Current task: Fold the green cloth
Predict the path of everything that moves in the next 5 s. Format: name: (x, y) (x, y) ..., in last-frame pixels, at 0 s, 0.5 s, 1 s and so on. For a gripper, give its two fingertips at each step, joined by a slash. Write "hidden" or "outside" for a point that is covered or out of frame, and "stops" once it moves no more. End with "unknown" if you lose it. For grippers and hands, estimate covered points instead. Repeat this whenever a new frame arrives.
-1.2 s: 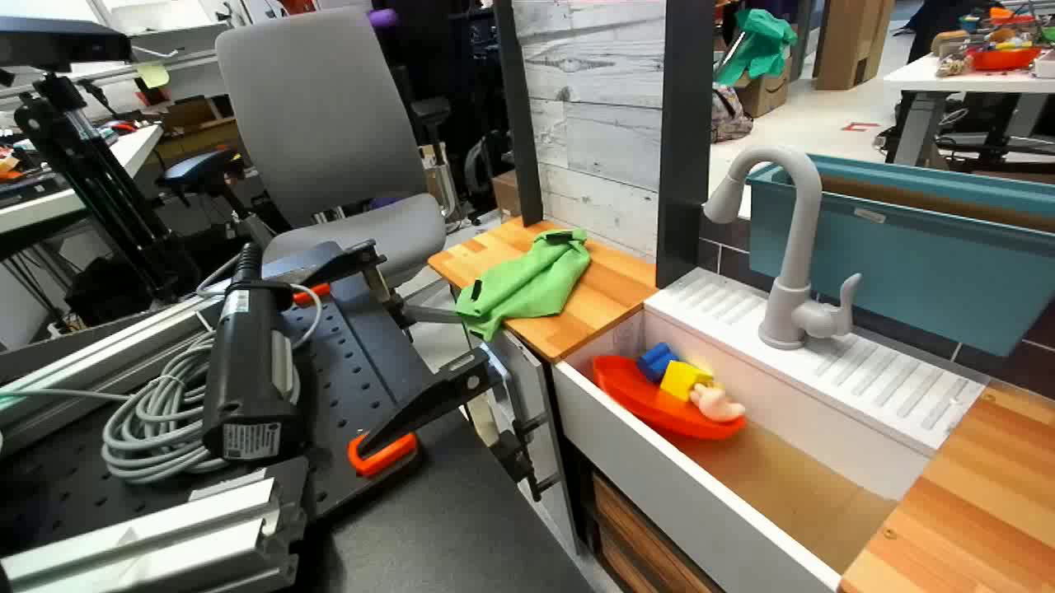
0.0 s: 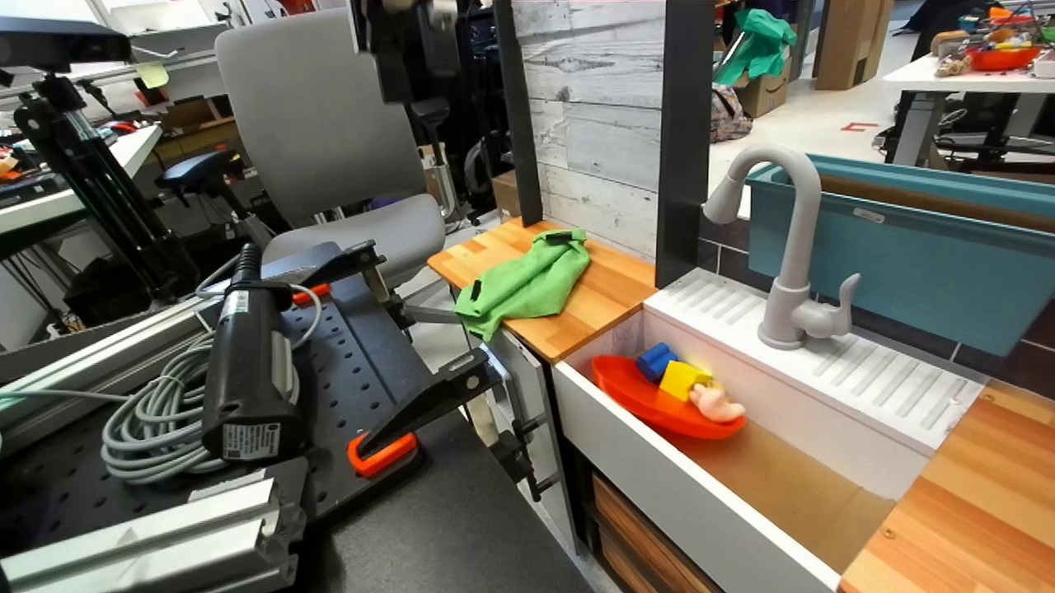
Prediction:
green cloth: (524, 282) (524, 282) (524, 282) (524, 282) (524, 282) (521, 279) (515, 275) (508, 263) (515, 258) (529, 256) (539, 279)
gripper: (447, 74)/(403, 103) (471, 203)/(429, 209) (477, 220)/(435, 222) (484, 272)/(443, 266) (484, 277)/(449, 266) (495, 281)/(469, 271) (485, 275)/(480, 273) (479, 259)/(475, 257) (487, 195)/(483, 193) (518, 206)/(514, 205) (543, 257)/(538, 254)

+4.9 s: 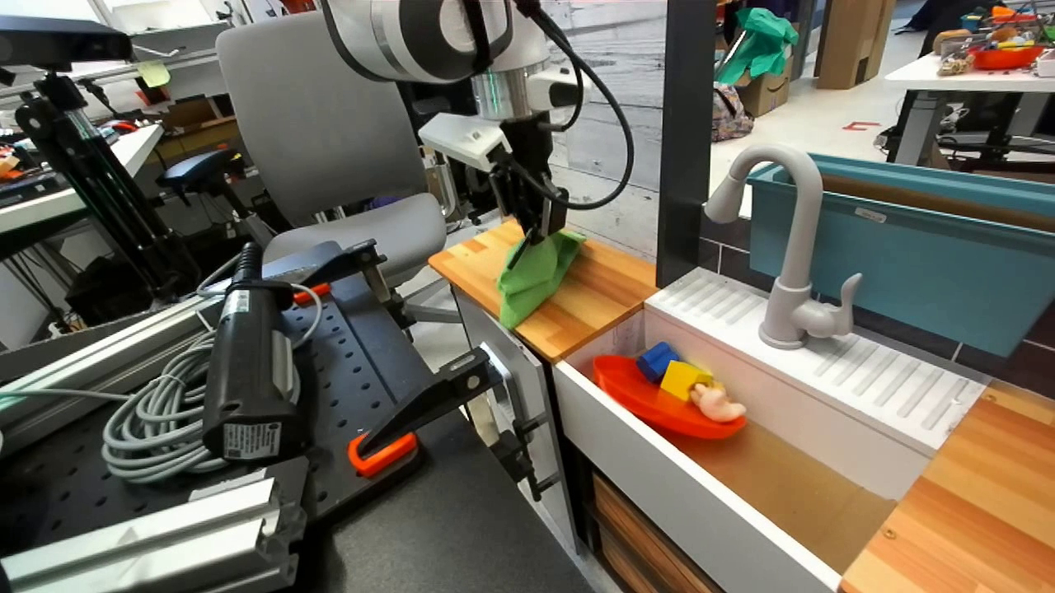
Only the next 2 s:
gripper: (538, 245)/(534, 242) (552, 276)/(548, 273) (552, 291)/(548, 288) (560, 280)/(536, 267) (535, 224)/(498, 208)

